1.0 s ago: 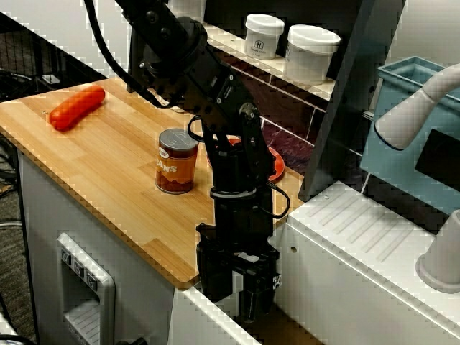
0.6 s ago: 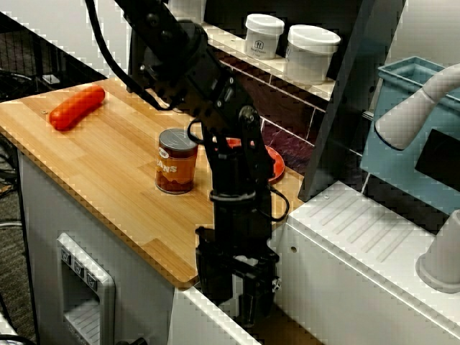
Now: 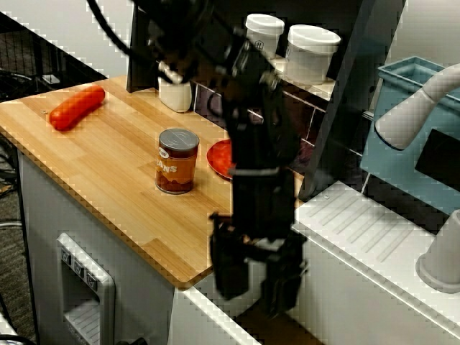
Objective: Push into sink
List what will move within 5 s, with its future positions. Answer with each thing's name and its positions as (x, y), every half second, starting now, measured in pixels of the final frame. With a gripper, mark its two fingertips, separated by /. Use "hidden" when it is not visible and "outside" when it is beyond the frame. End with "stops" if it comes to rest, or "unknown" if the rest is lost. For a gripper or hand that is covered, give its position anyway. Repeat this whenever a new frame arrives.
orange can of beans: (177, 162) (177, 162) (177, 162) (177, 162) (177, 162) (177, 162) (177, 162) (177, 162) (177, 162) (194, 170) (211, 178)
black robot gripper: (232, 295)/(279, 311) (209, 225)/(246, 241) (186, 155)/(213, 172) (136, 112)/(154, 122) (92, 96)/(108, 105) (101, 125)/(114, 137) (134, 134)/(124, 148) (142, 138)/(125, 148) (142, 147)/(132, 152) (159, 174)/(151, 179) (176, 200)/(170, 206)

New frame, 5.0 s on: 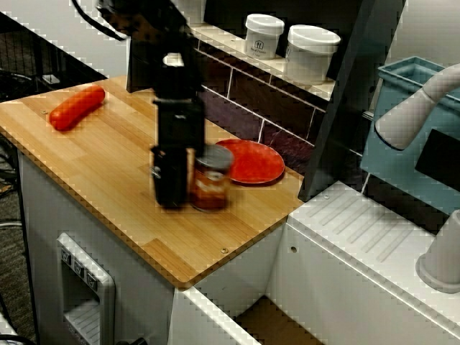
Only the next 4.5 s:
orange can of beans: (211, 178) (268, 208) (286, 226) (319, 328) (319, 332) stops
black robot gripper: (176, 200)/(170, 206) (220, 225)/(215, 231) (211, 221)/(206, 227) (205, 245)/(199, 250) (206, 238)/(201, 244) (211, 239)/(208, 246) (219, 244)/(219, 253) (225, 253)/(228, 263) (220, 276)/(230, 286) (204, 253)/(234, 282)

